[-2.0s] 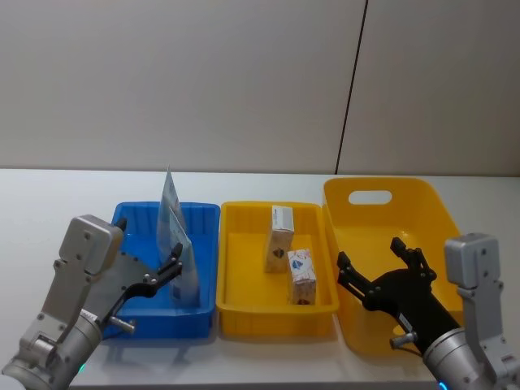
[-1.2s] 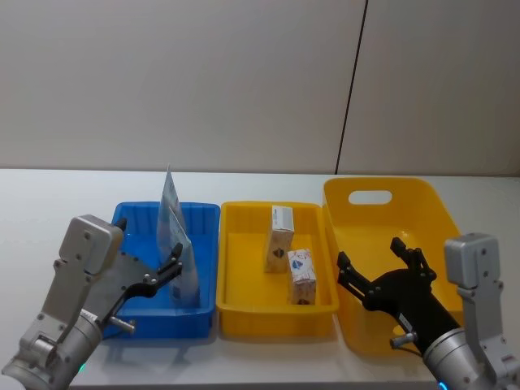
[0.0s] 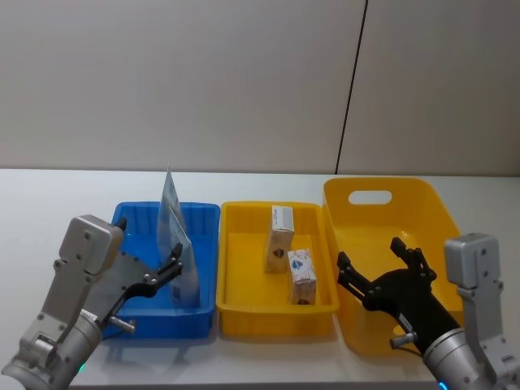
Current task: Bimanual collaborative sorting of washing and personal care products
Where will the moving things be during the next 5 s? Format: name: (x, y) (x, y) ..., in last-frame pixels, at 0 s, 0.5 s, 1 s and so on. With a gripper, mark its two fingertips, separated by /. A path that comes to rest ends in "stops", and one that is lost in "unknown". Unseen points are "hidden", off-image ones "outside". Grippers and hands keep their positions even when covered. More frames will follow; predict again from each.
robot's left gripper: (126, 221)/(178, 247) (126, 221)/(178, 247) (126, 221)/(178, 247) (126, 221)/(178, 247) (123, 224)/(176, 250) (117, 239)/(169, 266) (142, 250)/(191, 277) (158, 253)/(204, 276) (161, 248)/(206, 266) (170, 238)/(214, 253) (179, 237)/(214, 247)

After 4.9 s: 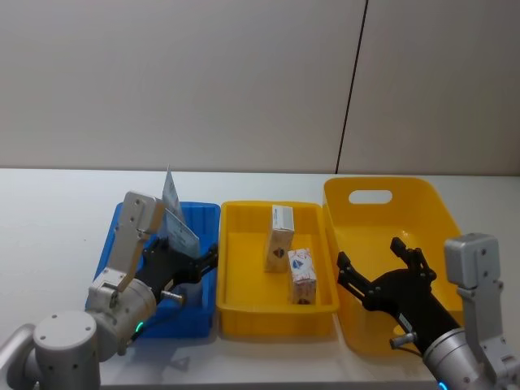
blue and white cleanser tube: (184, 262) (181, 250) (177, 239) (181, 223) (196, 198) (221, 201) (246, 219) (250, 224) (254, 229) stops
robot's left gripper: (177, 237)/(215, 248) (182, 236)/(213, 246) (180, 226)/(207, 235) (172, 184)/(196, 193) (193, 157)/(212, 166) (230, 166)/(246, 176) (259, 192)/(271, 204) (266, 200)/(278, 212) (268, 203)/(279, 215) stops
robot's right gripper: (341, 254)/(393, 239) (341, 254)/(393, 239) (341, 254)/(393, 239) (341, 254)/(393, 239) (341, 254)/(393, 239) (341, 254)/(393, 239) (339, 255)/(391, 239) (327, 261)/(375, 242) (302, 282)/(343, 257) (275, 298)/(313, 265) (259, 283)/(299, 250)

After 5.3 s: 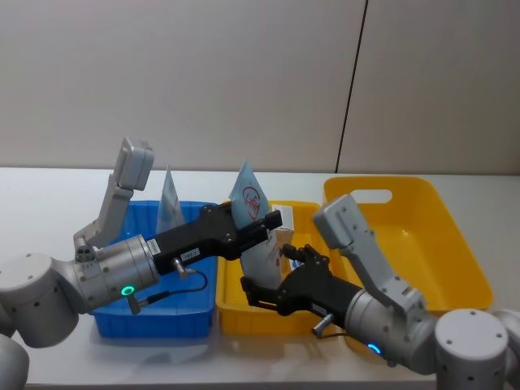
blue and white cleanser tube: (257, 232) (257, 232) (254, 231) (256, 228) (293, 202) (349, 177) (402, 181) (423, 208) (423, 239) (426, 254) (426, 259)
robot's left gripper: (268, 204)/(280, 216) (268, 204)/(280, 216) (268, 204)/(280, 216) (265, 200)/(285, 221) (261, 197)/(288, 225) stops
robot's right gripper: (243, 280)/(284, 247) (230, 278)/(266, 249) (230, 274)/(256, 253) (232, 271)/(259, 250) (260, 241)/(289, 223) (317, 207)/(348, 195) (375, 211)/(408, 204) (401, 234)/(434, 230) (407, 242)/(441, 238) (400, 246)/(452, 241) (401, 244)/(452, 240)

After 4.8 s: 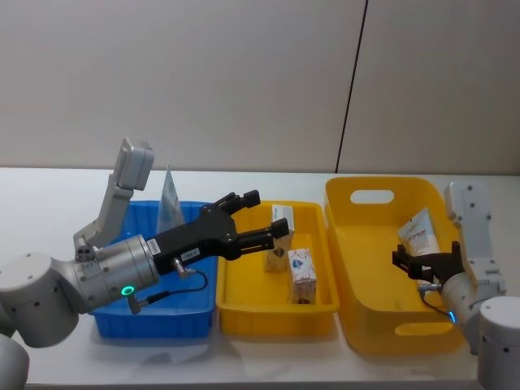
robot's left gripper: (261, 197)/(288, 225) (261, 197)/(288, 225) (257, 200)/(285, 228) (233, 212)/(267, 240) (206, 220)/(246, 247) (175, 223)/(220, 250) (144, 223)/(193, 249) (126, 221)/(178, 247) stops
robot's right gripper: (401, 246)/(452, 241) (398, 231)/(450, 226) (393, 193)/(447, 190) (393, 162)/(447, 160) (365, 208)/(418, 198) (341, 253)/(393, 238) (340, 254)/(393, 238) (326, 252)/(378, 237) (299, 258)/(349, 245) (280, 271)/(330, 258) (272, 270)/(322, 257)

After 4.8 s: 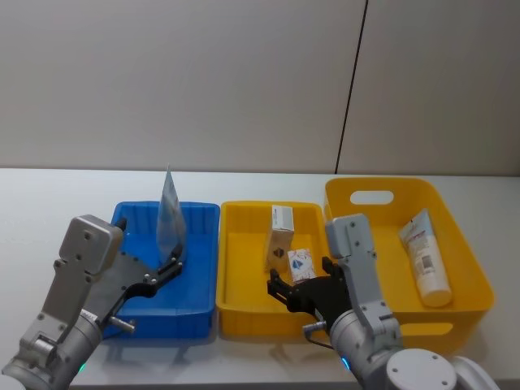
robot's right gripper: (272, 272)/(322, 258) (278, 267)/(328, 256) (279, 266)/(329, 256) (271, 268)/(320, 258) (271, 266)/(320, 256) (276, 244)/(326, 236) (273, 233)/(324, 225) (268, 248)/(318, 240) (261, 260)/(310, 250) (266, 266)/(314, 257) (271, 269)/(315, 261)

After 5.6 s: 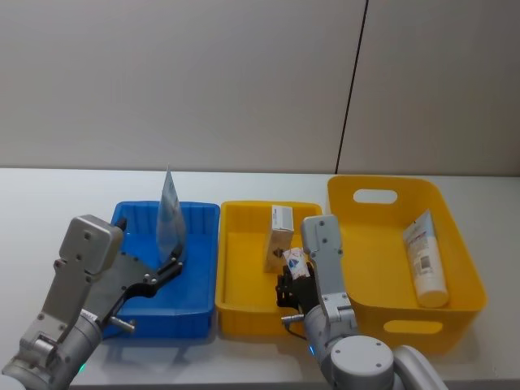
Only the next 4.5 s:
pink floral soap box: (298, 277) (293, 262) (293, 208) (343, 161) (397, 170) (420, 208) (419, 242) (395, 276) (381, 297) (381, 297)
robot's right gripper: (285, 268)/(303, 264) (283, 253)/(299, 250) (283, 194)/(300, 194) (337, 138)/(354, 141) (399, 150)/(416, 154) (417, 187)/(435, 190) (419, 222)/(436, 223) (409, 232)/(448, 233) (402, 228)/(457, 230) (407, 191)/(463, 198)

